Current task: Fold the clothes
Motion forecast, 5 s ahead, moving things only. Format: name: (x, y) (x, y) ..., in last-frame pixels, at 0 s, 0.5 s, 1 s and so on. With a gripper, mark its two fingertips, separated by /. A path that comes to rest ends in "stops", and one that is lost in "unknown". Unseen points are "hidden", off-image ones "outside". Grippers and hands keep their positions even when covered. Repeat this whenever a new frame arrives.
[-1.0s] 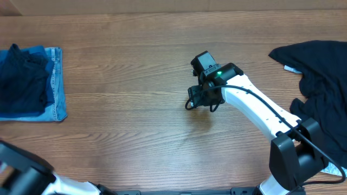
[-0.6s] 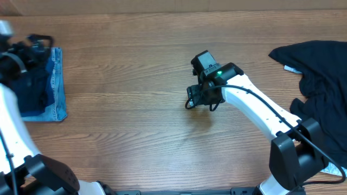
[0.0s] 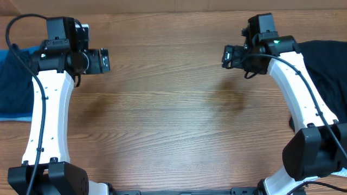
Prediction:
robot's left gripper: (76, 65)/(106, 62) (63, 79)/(99, 76) (71, 116)/(106, 112) (73, 122)/(107, 118) (74, 122)/(107, 119) (74, 122)/(108, 119) (74, 122)/(108, 119) (74, 122)/(108, 119) (74, 122)/(108, 119) (88, 146)/(118, 143) (85, 143)/(114, 138)
robot's right gripper: (223, 62)/(248, 68) (245, 67)/(274, 74) (250, 99)/(279, 106) (248, 99)/(277, 107) (262, 125)/(293, 130) (252, 105)/(278, 105) (249, 107)/(274, 109) (249, 107)/(274, 109) (248, 108)/(276, 108) stops

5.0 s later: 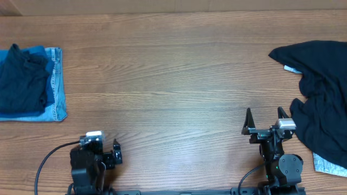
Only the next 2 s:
robot's left gripper: (85, 143)/(114, 138) (88, 113)/(119, 114) (91, 113)/(121, 114) stops

